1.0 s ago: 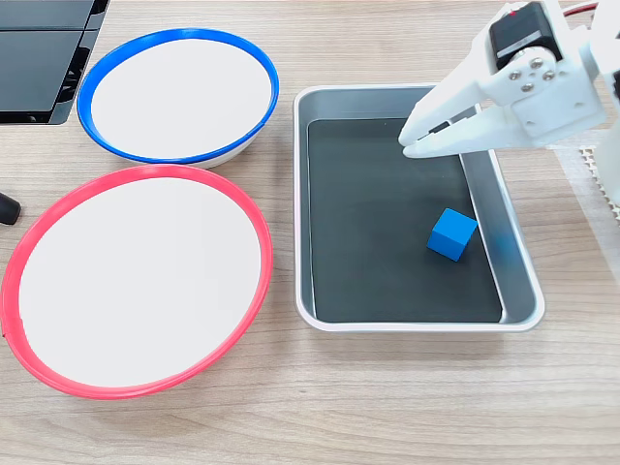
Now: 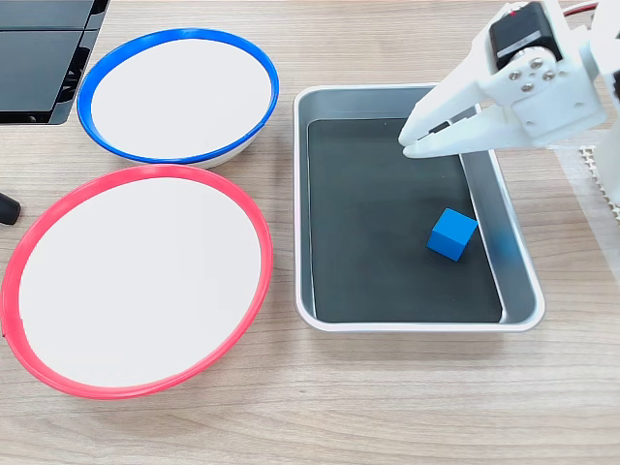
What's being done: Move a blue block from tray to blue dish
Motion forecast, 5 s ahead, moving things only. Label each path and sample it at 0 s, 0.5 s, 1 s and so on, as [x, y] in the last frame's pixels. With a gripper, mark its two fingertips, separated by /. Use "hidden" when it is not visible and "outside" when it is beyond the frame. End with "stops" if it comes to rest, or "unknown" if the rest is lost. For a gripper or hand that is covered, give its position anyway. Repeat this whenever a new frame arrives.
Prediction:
blue block: [452, 234] [452, 234] [452, 234] [452, 234] [447, 233] [443, 232] [337, 228] hidden hidden [159, 83] [172, 118]
white robot gripper: [401, 142]/[405, 153] [402, 121]/[406, 127] [421, 74]/[415, 66] [460, 168]/[443, 159] [461, 204]/[434, 190] [462, 240]/[424, 220] [340, 257]/[347, 201] outside outside [131, 61]/[185, 84] [109, 57]/[202, 78]

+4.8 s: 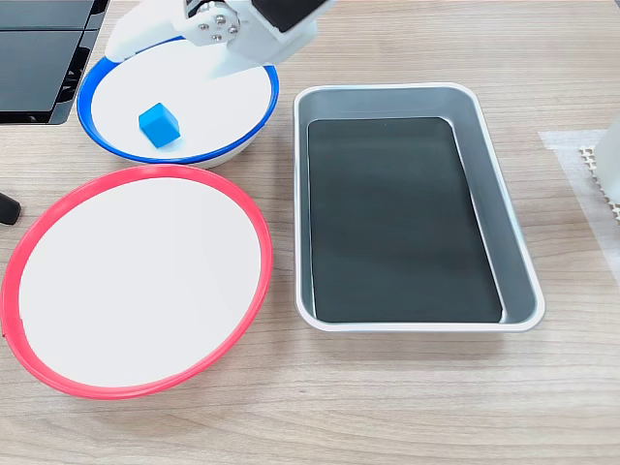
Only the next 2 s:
blue block: [159, 125] [193, 108] stops
white robot gripper: [109, 57]/[202, 78] outside [365, 111]/[365, 127] [386, 134]/[388, 147] [403, 152]/[407, 164]

